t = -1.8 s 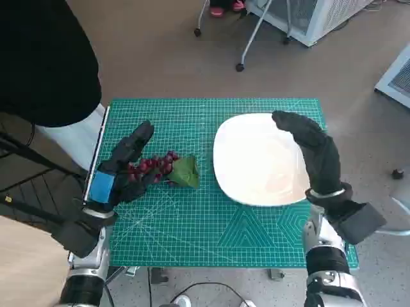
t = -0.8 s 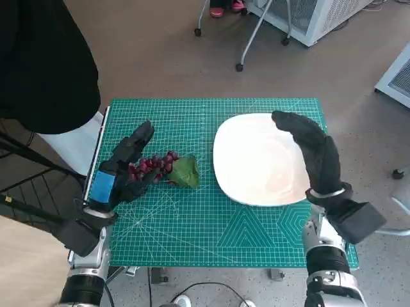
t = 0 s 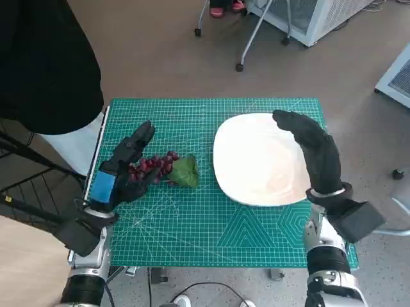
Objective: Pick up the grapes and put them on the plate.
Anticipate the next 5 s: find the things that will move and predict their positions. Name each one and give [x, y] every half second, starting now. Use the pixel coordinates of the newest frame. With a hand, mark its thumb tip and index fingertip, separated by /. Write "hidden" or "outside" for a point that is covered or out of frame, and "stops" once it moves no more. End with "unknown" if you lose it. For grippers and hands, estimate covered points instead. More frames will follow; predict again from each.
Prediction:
bunch of red grapes with green leaf: [163, 170] [163, 170] [163, 170] [163, 170] [163, 170] [163, 170] [163, 169] [164, 167] [167, 164] [168, 162] [166, 160]
left robot hand: [158, 169]/[151, 123] [158, 170]/[151, 122] [159, 171]/[152, 121] [160, 172]/[154, 123] [162, 175]/[159, 128] [164, 176]/[165, 133] [167, 176]/[170, 137] [171, 175]/[174, 139] [174, 172]/[178, 137] [176, 171]/[181, 138] [175, 169]/[181, 141]

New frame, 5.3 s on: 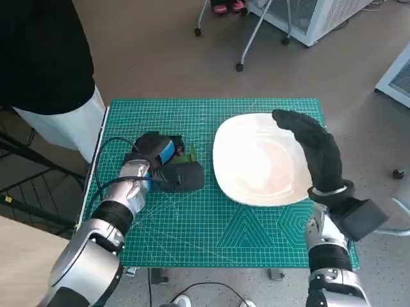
bunch of red grapes with green leaf: [165, 159] [165, 157] [165, 157] [165, 152] [169, 141] [172, 135] [184, 135] [220, 135] [248, 138] [259, 144] [262, 150]
left robot hand: [175, 167]/[181, 144] [175, 165]/[179, 145] [175, 164]/[179, 145] [174, 161]/[179, 141] [176, 154]/[179, 125] [178, 152]/[181, 118] [190, 152]/[194, 118] [225, 153]/[233, 119] [253, 155]/[264, 123] [265, 161]/[277, 130] [269, 165]/[280, 134]
right robot hand: [329, 135]/[274, 114] [330, 135]/[274, 114] [332, 134]/[275, 112] [336, 133]/[279, 110] [336, 133]/[279, 110] [337, 131]/[279, 109] [341, 131]/[282, 108] [350, 133]/[290, 108] [359, 137]/[298, 108] [364, 141]/[303, 109] [363, 141]/[303, 109]

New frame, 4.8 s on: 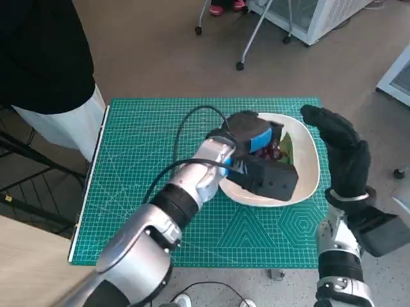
bunch of red grapes with green leaf: [262, 148] [262, 154] [262, 159] [261, 163] [260, 166] stops
left robot hand: [268, 163]/[279, 133] [271, 167]/[280, 135] [272, 169]/[280, 134] [266, 162]/[276, 124] [259, 156]/[273, 113] [215, 134]/[225, 92] [190, 143]/[194, 98] [165, 151]/[163, 104] [151, 157]/[145, 108] stops
right robot hand: [363, 141]/[303, 109] [363, 141]/[302, 108] [362, 140]/[301, 107] [361, 140]/[300, 107] [359, 140]/[299, 107] [350, 139]/[292, 108] [345, 138]/[287, 109] [340, 137]/[283, 110] [336, 137]/[279, 111] stops

